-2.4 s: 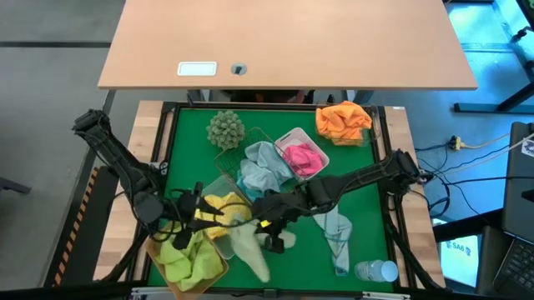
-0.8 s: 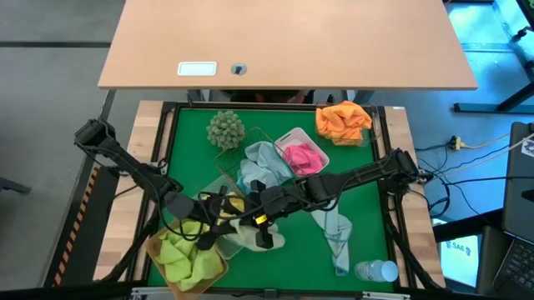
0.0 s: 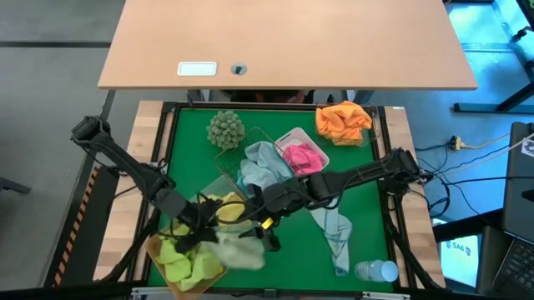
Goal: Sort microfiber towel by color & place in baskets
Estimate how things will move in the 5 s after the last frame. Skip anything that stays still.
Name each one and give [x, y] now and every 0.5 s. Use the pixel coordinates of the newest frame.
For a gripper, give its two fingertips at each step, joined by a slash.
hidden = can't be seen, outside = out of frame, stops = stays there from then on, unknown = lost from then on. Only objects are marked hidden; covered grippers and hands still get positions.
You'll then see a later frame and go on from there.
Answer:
pale green microfiber towel: [234, 247] [184, 257] [183, 255] [182, 254] [182, 254] [181, 256] [181, 258] stops
robot's left gripper: [229, 241]/[228, 242] [183, 248]/[182, 249] [181, 244]/[180, 245] [181, 243]/[180, 248] [180, 243]/[179, 250] [178, 243]/[178, 253] [176, 250]/[174, 259] [180, 253]/[178, 262] [175, 260]/[171, 268] [184, 237]/[176, 245] [189, 183]/[183, 193]
robot's right gripper: [239, 236]/[236, 223] [248, 237]/[244, 223] [262, 235]/[260, 222] [262, 235]/[260, 222] [263, 235]/[260, 222] [264, 235]/[261, 221] [264, 235]/[261, 221] [264, 235]/[261, 221] [258, 236]/[255, 222] [277, 245]/[275, 231] [302, 237]/[301, 223]

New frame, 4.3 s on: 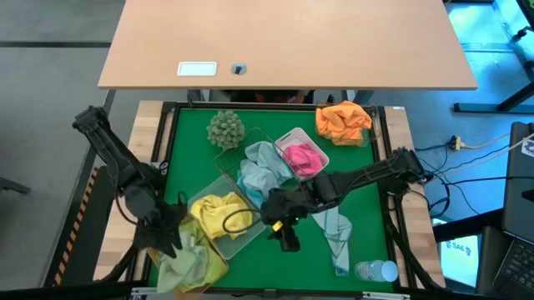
light blue microfiber towel: [334, 229] [334, 229] [334, 229] [334, 229] [334, 229] [334, 229] [333, 229] [330, 231] [320, 240] [290, 217] [261, 166]
robot's left gripper: [179, 251]/[174, 258] [188, 206]/[180, 215] [192, 167]/[189, 178] [199, 158]/[199, 169] [203, 153]/[205, 164] [212, 162]/[212, 174] stops
robot's right gripper: [268, 239]/[266, 226] [292, 243]/[291, 229] [312, 226]/[312, 213] [324, 224]/[325, 212] [334, 226]/[335, 215] [330, 231]/[330, 219] [334, 234]/[333, 223] [338, 234]/[336, 223] [332, 236]/[331, 234] [305, 221]/[305, 220] [272, 156]/[272, 155]

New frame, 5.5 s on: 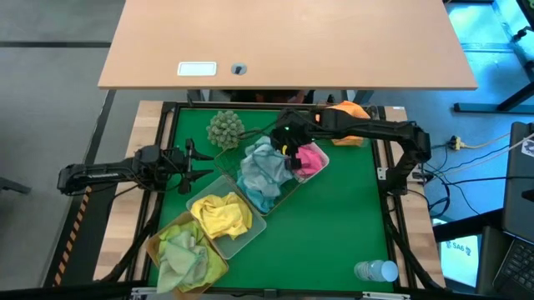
robot's right gripper: [275, 149]/[275, 146] [269, 148]/[268, 137] [277, 140]/[275, 127] [325, 148]/[321, 134] [334, 158]/[334, 144] [351, 158]/[352, 146] [343, 169]/[343, 157] [336, 173]/[336, 162] stops

